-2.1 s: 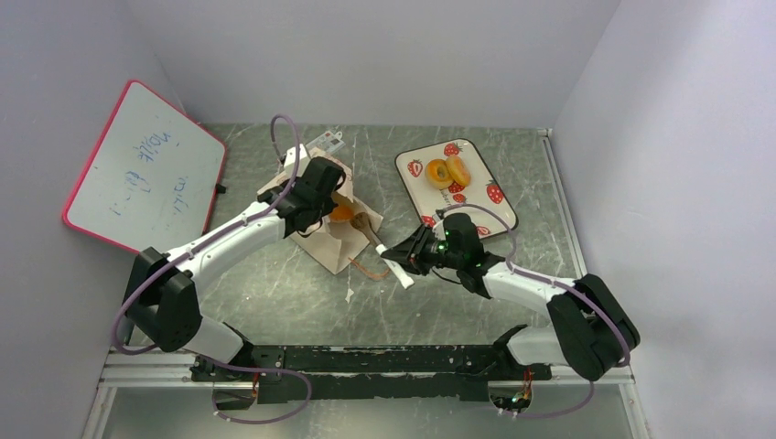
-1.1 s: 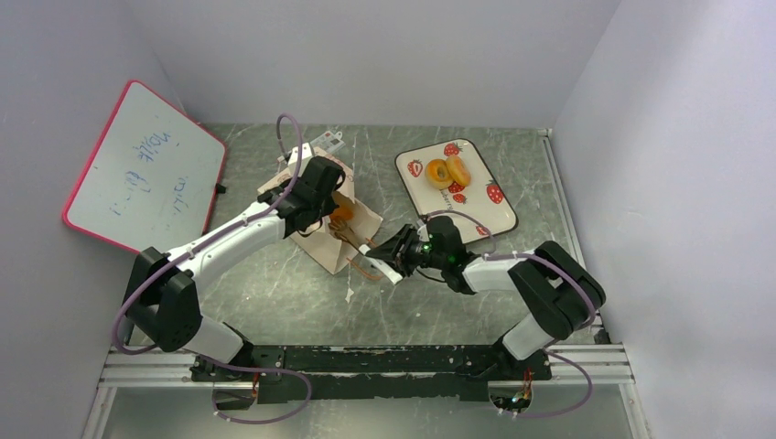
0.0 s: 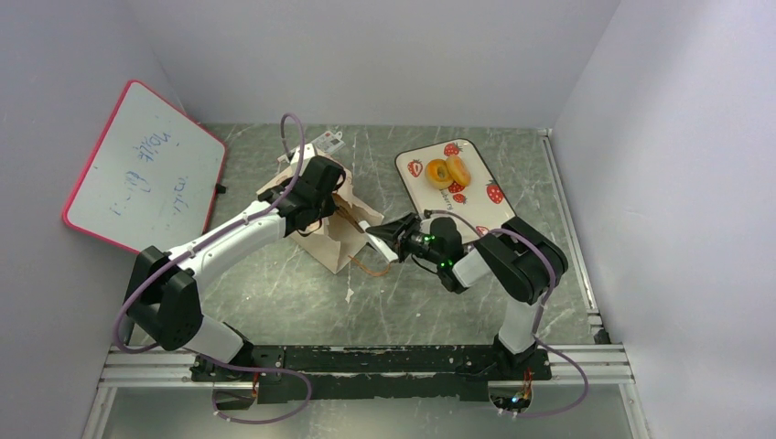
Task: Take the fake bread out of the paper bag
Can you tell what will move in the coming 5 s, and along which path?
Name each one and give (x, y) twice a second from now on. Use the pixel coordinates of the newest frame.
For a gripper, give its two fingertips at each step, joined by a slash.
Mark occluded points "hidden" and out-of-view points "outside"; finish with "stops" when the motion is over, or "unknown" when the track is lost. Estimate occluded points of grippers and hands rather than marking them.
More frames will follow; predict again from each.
paper bag: (321, 211) (321, 211) (320, 211) (321, 211) (323, 212) (319, 210) (314, 209) (307, 209) stops
metal tongs with white handle: (363, 227) (361, 224) (358, 221) (361, 226) (378, 236) (394, 239) (401, 240) (413, 225) (434, 210) (460, 214) (457, 215)
orange oval bread roll: (336, 203) (335, 202) hidden hidden (343, 201) (352, 203) (357, 200) (374, 181) (406, 167) (443, 177) (442, 180)
robot's left gripper: (326, 205)/(327, 205) (327, 206)/(327, 205) (329, 207)/(330, 206) (329, 208)/(330, 207) (330, 206)/(331, 206) (327, 203)/(328, 202) (317, 203)/(317, 203) (301, 197)/(302, 196) stops
robot's right gripper: (367, 230)/(367, 240) (366, 227)/(366, 240) (360, 221)/(360, 231) (363, 229)/(364, 233) (382, 243)/(382, 248) (401, 246)/(402, 252) (403, 245)/(406, 249) (413, 227)/(417, 231) (433, 211)/(439, 215) (462, 218)/(468, 223) (457, 228)/(462, 234)

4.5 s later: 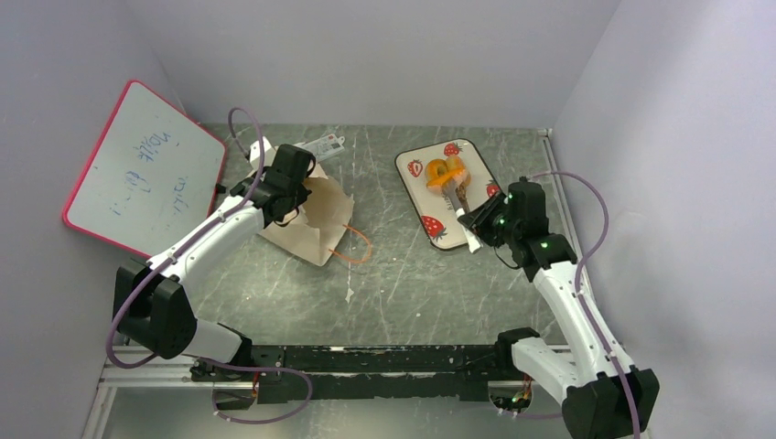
metal tongs with white handle: (462, 215) (457, 215) (452, 216) (451, 217) (454, 220) (455, 227) (451, 230) (419, 237) (383, 240) (365, 236) (354, 225)
orange oval bread roll: (446, 178) (441, 180) (436, 182) (436, 186) (435, 190) (434, 194) stops
robot's right gripper: (463, 220)/(468, 225) (456, 227)/(461, 232) (449, 216)/(456, 225) (452, 219)/(459, 230) (453, 222)/(460, 232) (455, 231)/(462, 241) (455, 236)/(461, 244) (428, 237)/(434, 243) (383, 247)/(391, 250) (368, 243)/(376, 245) (357, 227)/(365, 229)

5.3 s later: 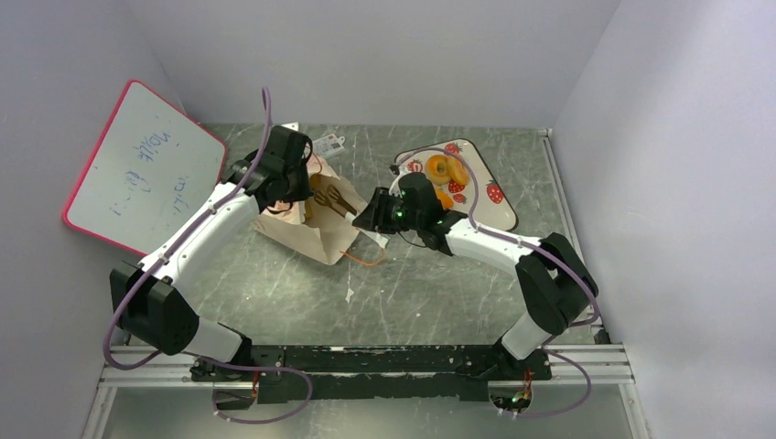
metal tongs with white handle: (349, 216) (347, 211) (343, 209) (342, 209) (346, 212) (365, 229) (396, 235) (436, 219) (464, 223) (466, 231) (458, 222)
yellow bread slice: (314, 186) (317, 188) (319, 189) (319, 190) (321, 191) (334, 196) (363, 193) (421, 170) (463, 179) (472, 196) (463, 187)
robot's right gripper: (354, 223)/(363, 224) (350, 218)/(359, 218) (346, 217)/(356, 217) (346, 214)/(352, 215) (350, 218)/(357, 218) (370, 241)/(376, 241) (398, 246)/(404, 246) (439, 228)/(446, 230) (462, 233)/(470, 237) (467, 246)/(475, 250) (456, 235)/(464, 238)

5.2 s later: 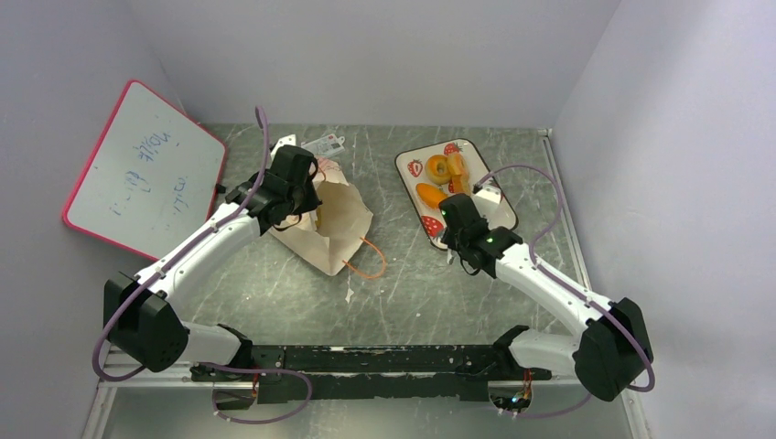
paper bag: (315, 213) (316, 212) (318, 211) (319, 209) (320, 209) (321, 210) (322, 211) (322, 211) (324, 210) (327, 208) (330, 206)
metal tongs with white handle: (455, 219) (455, 222) (457, 225) (454, 229) (445, 233) (430, 235) (411, 239) (386, 246) (371, 250) (367, 249) (362, 249)
yellow bread slice: (460, 184) (457, 186) (458, 190) (454, 194) (453, 197) stops
yellow-brown bread piece: (315, 217) (315, 217) hidden hidden hidden hidden (321, 216) (323, 215) (325, 215) (329, 212) (333, 210)
robot's left gripper: (314, 199)/(315, 199) (317, 199)/(318, 199) (319, 197)/(320, 197) (321, 196)/(322, 195) (322, 194)/(323, 194) (325, 194)/(326, 193) (324, 196)/(325, 195) (324, 196)/(325, 196) (324, 193)/(325, 193) (326, 189)/(326, 189) (330, 187)/(331, 187)
robot's right gripper: (451, 233)/(462, 237) (451, 233)/(463, 237) (453, 237)/(465, 242) (452, 241)/(464, 246) (446, 237)/(458, 243) (441, 241)/(451, 246) (406, 240)/(416, 242) (377, 252)/(385, 252) (374, 255)/(383, 255) (371, 257)/(380, 256) (366, 257)/(375, 255)

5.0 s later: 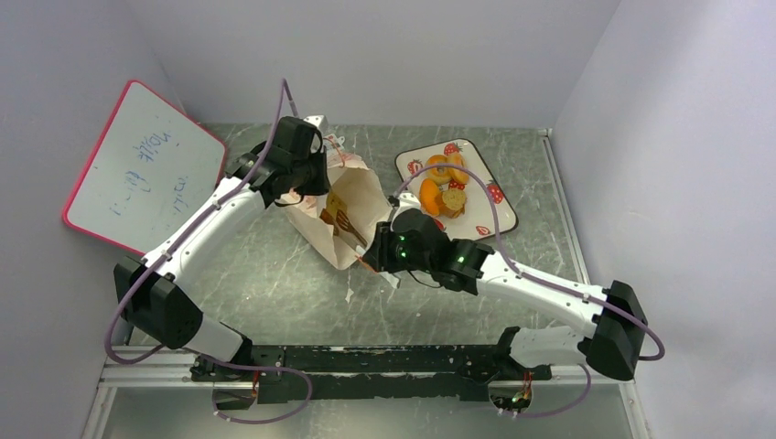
metal tongs with white handle: (361, 249) (359, 247) (356, 246) (353, 245) (357, 245) (367, 246) (375, 246) stops
robot's right gripper: (365, 257)/(375, 255) (362, 256)/(372, 253) (357, 254)/(369, 251) (353, 253)/(364, 249) (360, 252)/(370, 248) (373, 254)/(382, 251) (381, 255)/(389, 251) stops

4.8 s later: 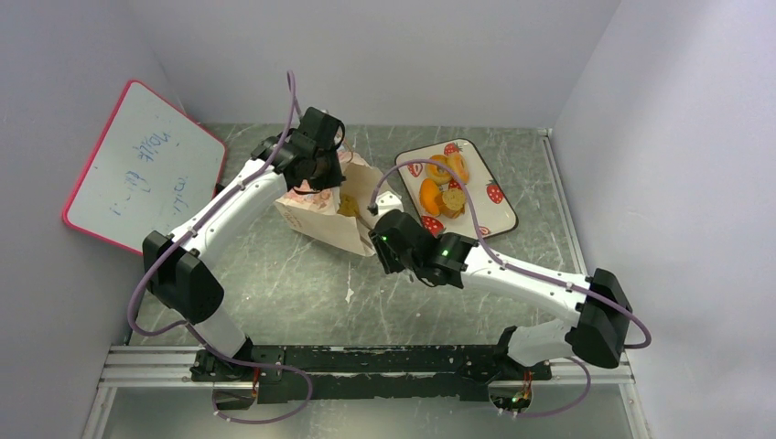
metal tongs with white handle: (383, 247) (371, 241) (358, 238) (352, 236) (349, 234) (348, 234) (359, 238) (373, 240) (373, 247) stops
robot's right gripper: (381, 256)/(391, 250) (376, 254)/(387, 247) (367, 252)/(377, 244) (360, 253)/(370, 244) (354, 250)/(365, 242) (356, 248)/(361, 244) (368, 247)/(374, 243) (386, 254)/(392, 251) (381, 260)/(387, 256) stops

